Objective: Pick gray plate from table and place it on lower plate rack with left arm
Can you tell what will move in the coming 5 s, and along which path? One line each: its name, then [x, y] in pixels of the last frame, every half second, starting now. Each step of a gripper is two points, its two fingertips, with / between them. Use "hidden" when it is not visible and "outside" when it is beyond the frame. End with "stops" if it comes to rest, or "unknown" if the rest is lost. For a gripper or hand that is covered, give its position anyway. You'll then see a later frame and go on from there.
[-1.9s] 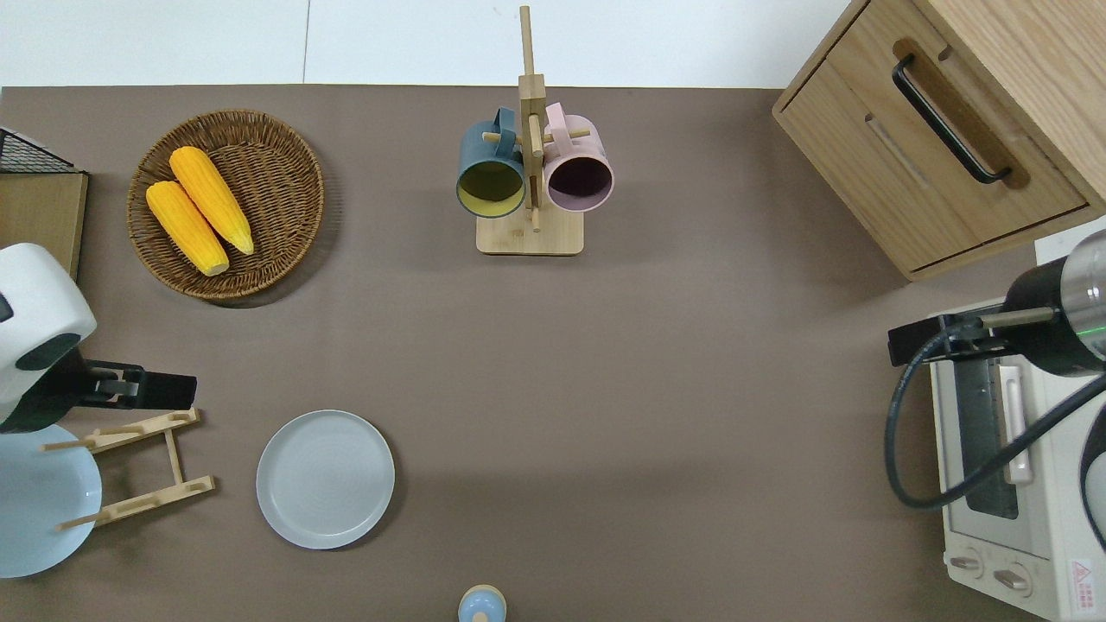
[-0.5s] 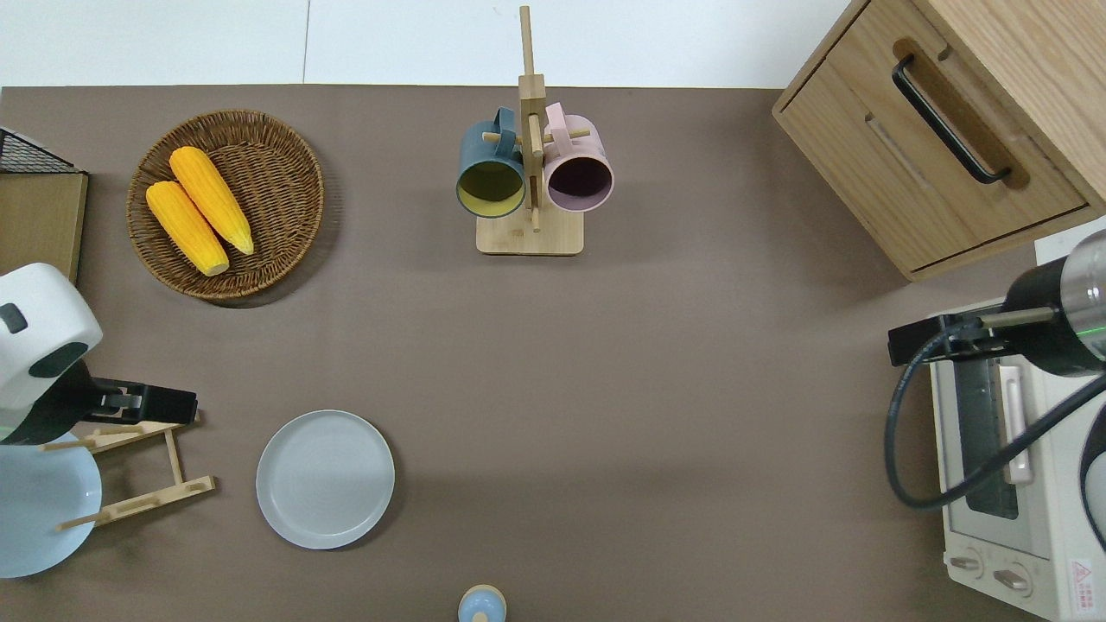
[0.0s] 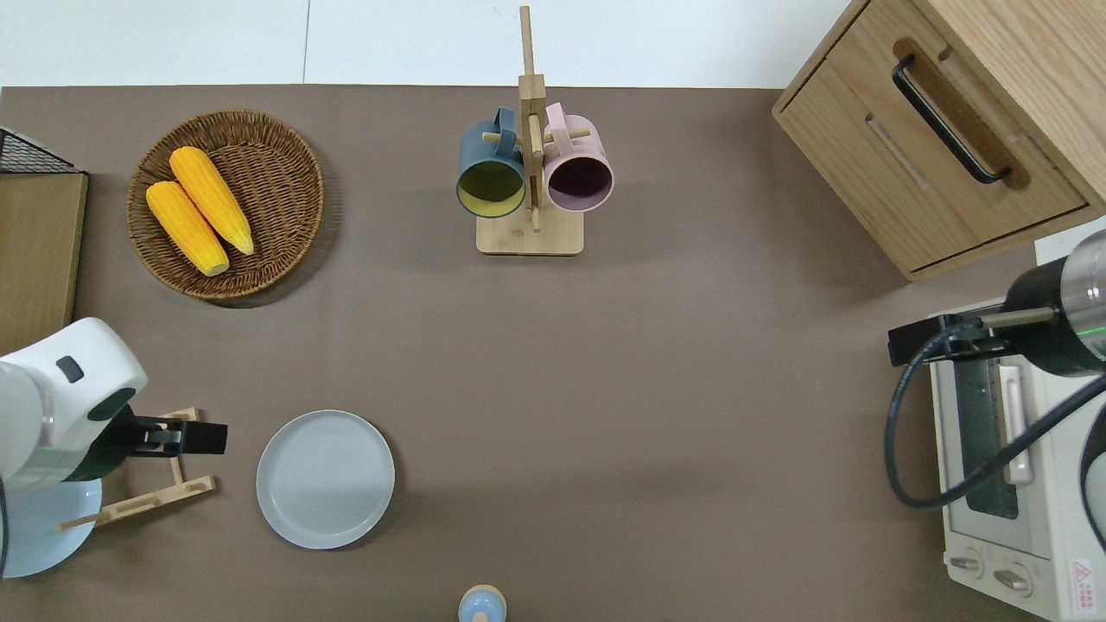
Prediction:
gray plate: [325, 479] [325, 479] [325, 479] [325, 479] [325, 479] [325, 478] [326, 475] [327, 475] [322, 478] [305, 473] [273, 466]
robot's left gripper: [219, 439]/[136, 438] [242, 466]/[165, 467] [260, 479]/[188, 481] [272, 482]/[204, 485] [286, 479]/[222, 482] [298, 475]/[237, 478] [283, 471]/[257, 472] [272, 472]/[272, 473] [267, 476]/[267, 476] [242, 472]/[242, 472] [216, 465]/[216, 465]

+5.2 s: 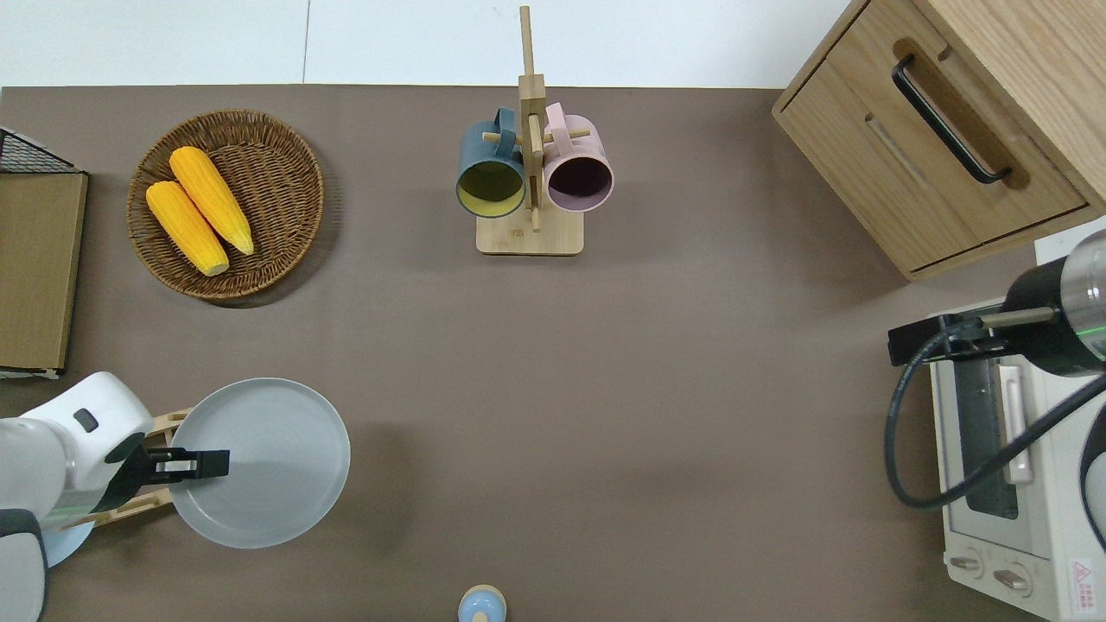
gray plate: [259, 463] [232, 470] [193, 485] [151, 491] [113, 500] [107, 509] [100, 512] [92, 506] hidden hidden hidden
robot's left gripper: [195, 462]/[195, 462] [162, 469]/[162, 469] [119, 484]/[119, 484] [71, 485]/[71, 485] [3, 502]/[3, 502] outside [10, 527]/[10, 527] outside outside outside [18, 501]/[18, 501]

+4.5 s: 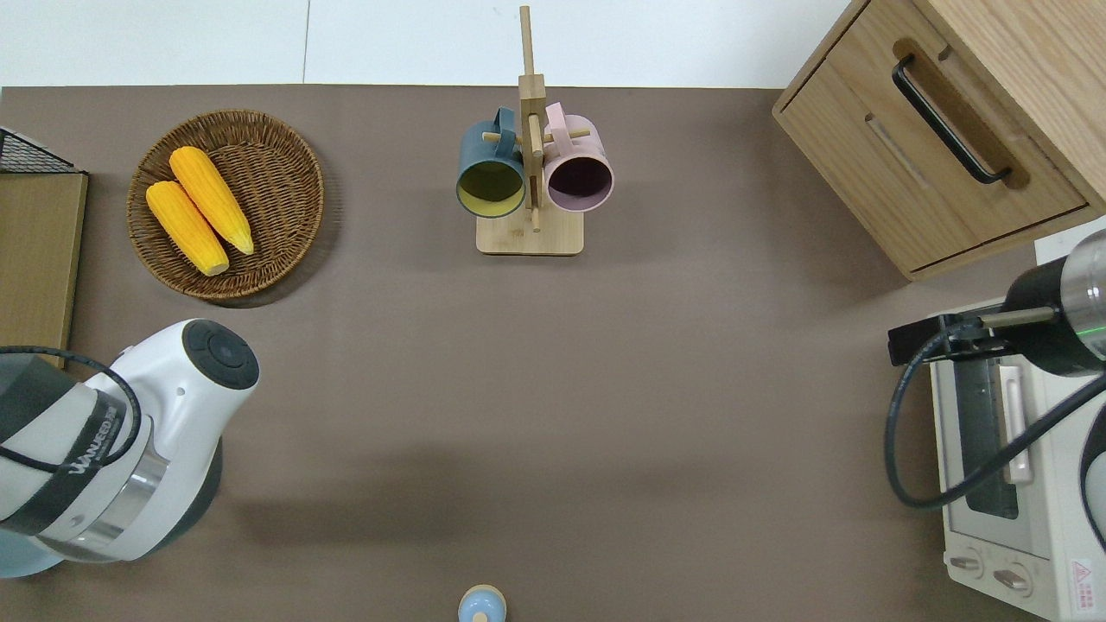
robot's left gripper: outside [17, 501]/[17, 501] [20, 501]/[20, 501] [19, 501]/[19, 501] [26, 504]/[26, 504] [38, 501]/[38, 501] [39, 497]/[39, 497] [41, 494]/[41, 494] stops

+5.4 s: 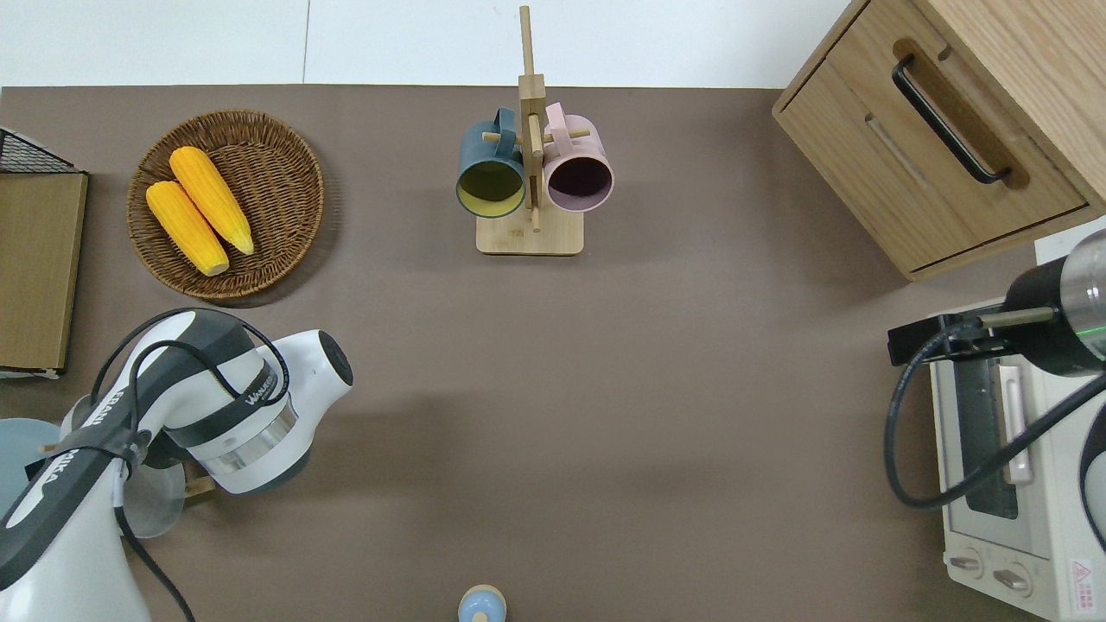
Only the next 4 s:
robot's left gripper: [64, 481]/[38, 487] [106, 469]/[40, 481] [109, 458]/[39, 469] [100, 427]/[12, 435] [117, 386]/[8, 402] [181, 368]/[71, 388] [215, 367]/[115, 368] [177, 356]/[77, 349] [197, 366]/[97, 358]

